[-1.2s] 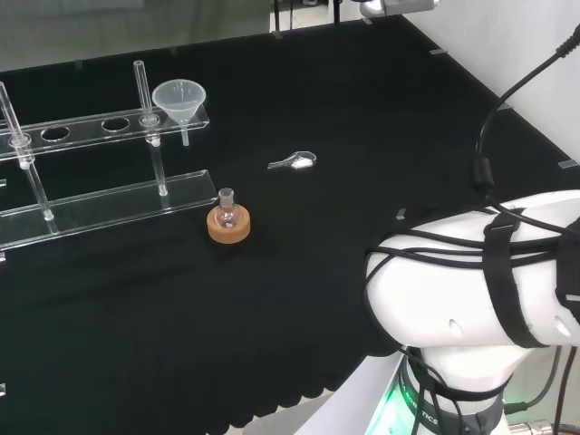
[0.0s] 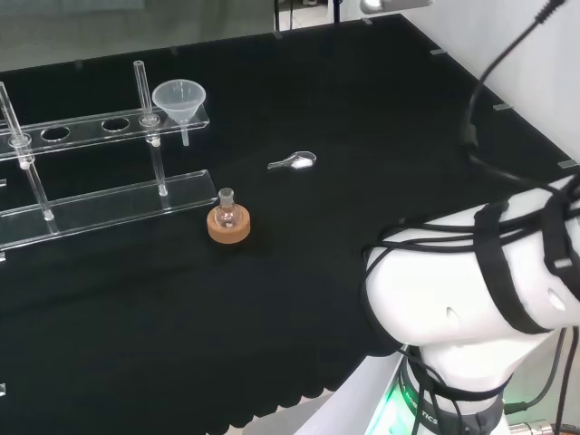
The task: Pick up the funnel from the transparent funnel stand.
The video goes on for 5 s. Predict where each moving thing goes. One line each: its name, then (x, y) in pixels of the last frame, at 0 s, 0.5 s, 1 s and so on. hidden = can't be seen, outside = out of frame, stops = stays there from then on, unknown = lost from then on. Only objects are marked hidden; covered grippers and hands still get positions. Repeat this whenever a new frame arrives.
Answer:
robot's hand: outside outside outside outside (187, 17) (163, 53) (159, 71) (163, 79) (161, 86) (164, 93) (167, 99)

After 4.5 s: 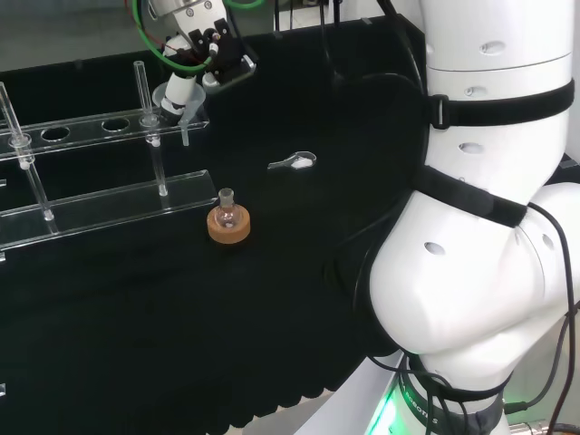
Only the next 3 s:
translucent plastic funnel: (180, 104) (180, 104) (180, 104) (180, 104) (179, 99) (178, 78) (180, 66)
robot's hand: (164, 93) (167, 99) (175, 99) (171, 102) (187, 107) (178, 84) (188, 60)

